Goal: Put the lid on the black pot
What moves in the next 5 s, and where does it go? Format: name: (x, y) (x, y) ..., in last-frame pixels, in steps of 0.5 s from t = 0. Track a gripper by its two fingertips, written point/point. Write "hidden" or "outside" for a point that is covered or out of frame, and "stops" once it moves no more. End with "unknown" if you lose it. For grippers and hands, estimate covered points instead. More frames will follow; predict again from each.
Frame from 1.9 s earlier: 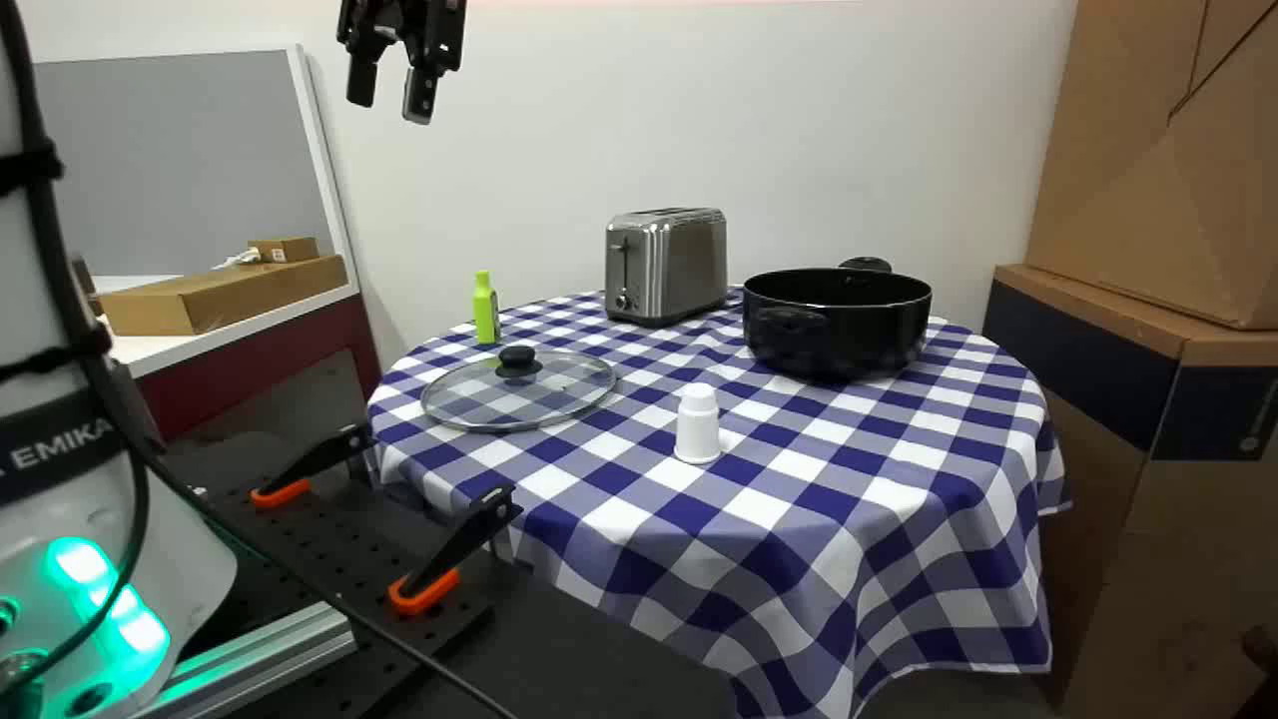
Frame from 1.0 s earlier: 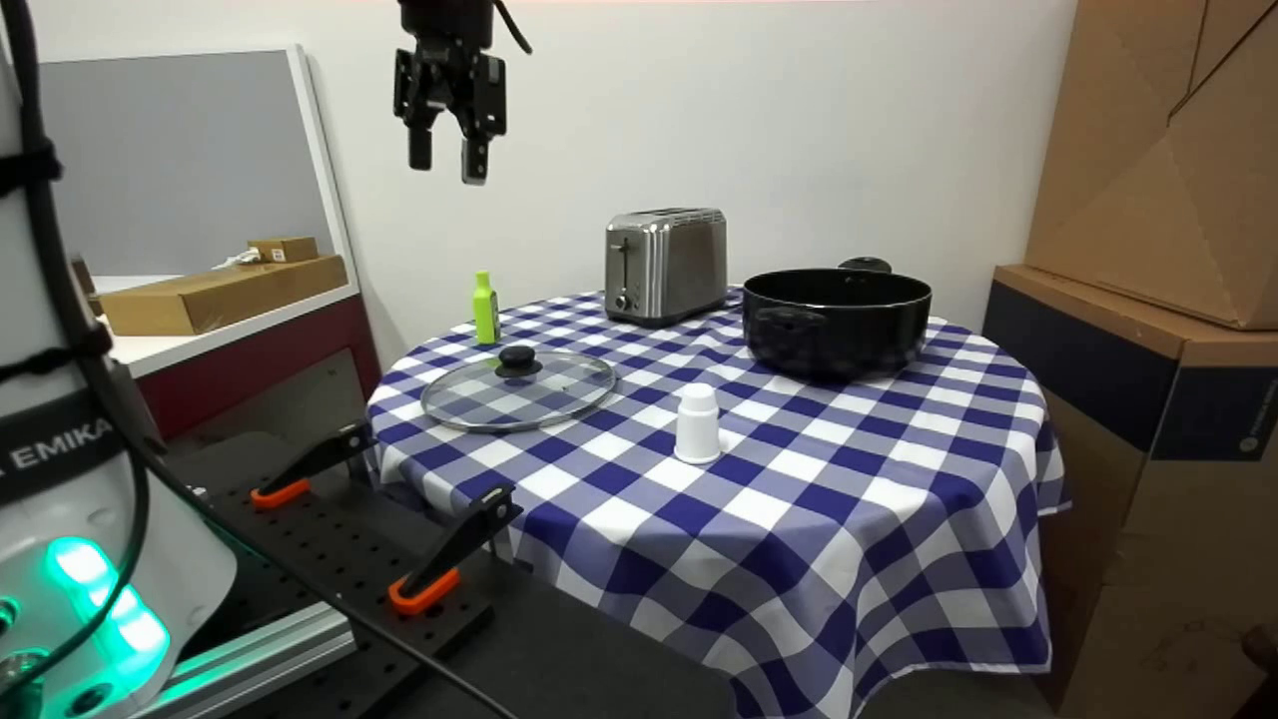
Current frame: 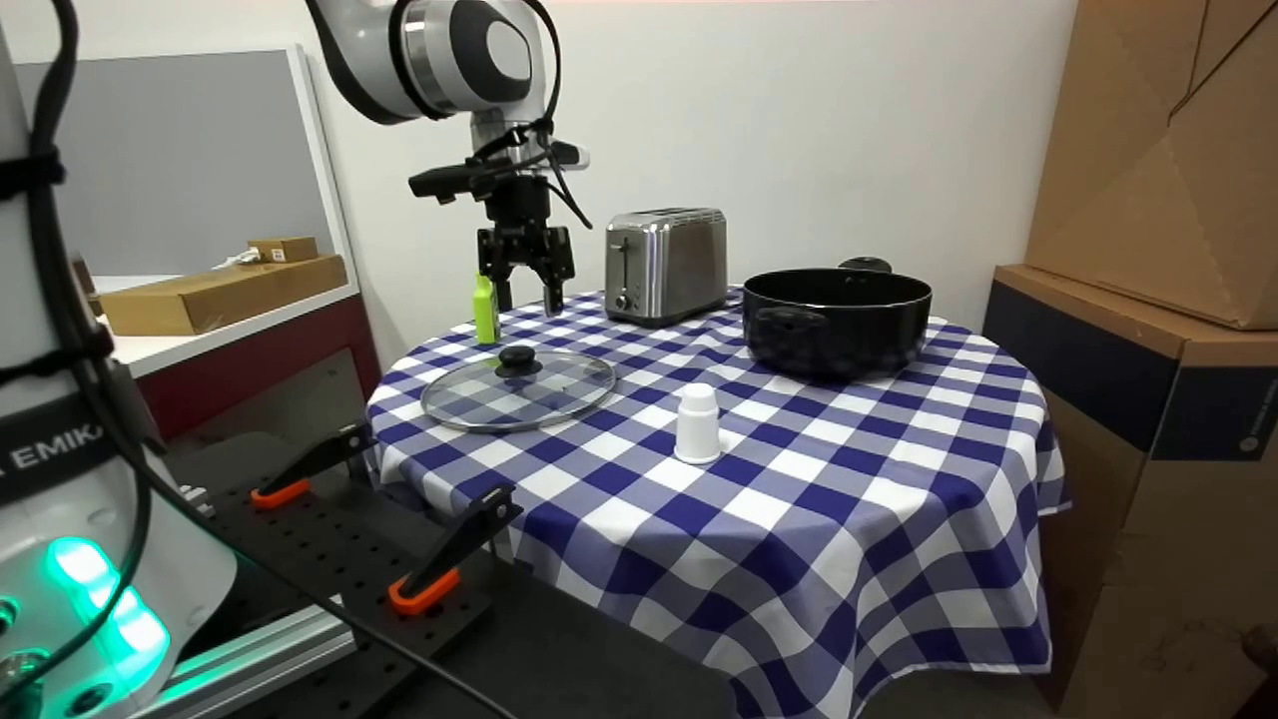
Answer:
glass lid with black knob: (519, 387) (519, 387) (518, 387) (516, 387) (513, 380) (513, 353) (513, 326) (529, 298) (555, 270) (582, 241) (667, 205)
gripper: (554, 315)/(508, 311) (551, 331)/(506, 325) (541, 355)/(496, 350) (539, 362)/(493, 358) (533, 364)/(500, 362) (530, 363)/(507, 361) (527, 318)/(504, 316) (544, 270)/(520, 270) (560, 270)/(535, 269) (600, 223)/(574, 223) (683, 164)/(652, 166)

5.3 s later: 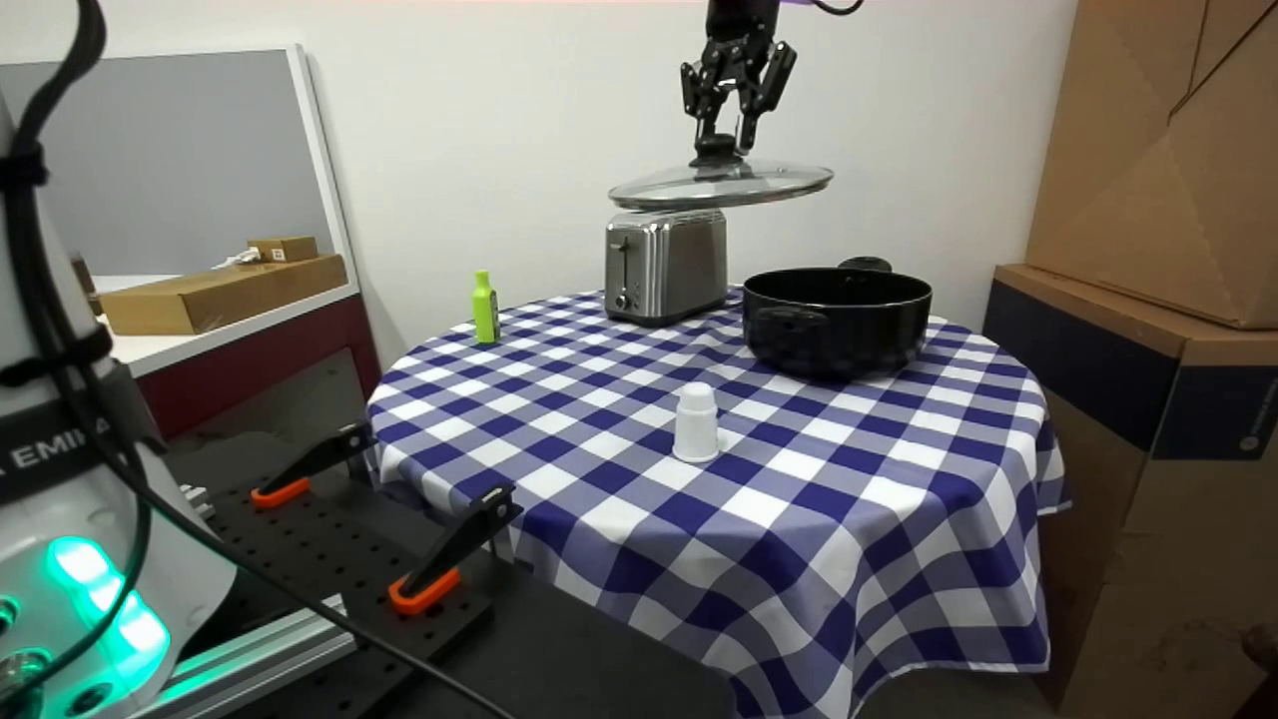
glass lid with black knob: (721, 184) (779, 195) (820, 207) (840, 228) (855, 246) (852, 261) (840, 269) (827, 276) (815, 283) (804, 288) (802, 288)
black pot: (835, 322) (835, 322) (835, 322) (835, 322) (835, 322) (835, 322) (831, 322) (825, 322) (813, 324) (802, 326) (802, 327)
gripper: (743, 156)/(710, 160) (801, 170)/(766, 173) (843, 179)/(808, 182) (860, 204)/(823, 206) (872, 219)/(836, 223) (869, 234)/(834, 237) (852, 246)/(818, 248) (844, 251)/(810, 253) (834, 259)/(801, 259) (819, 267)/(782, 263) (834, 245)/(771, 240)

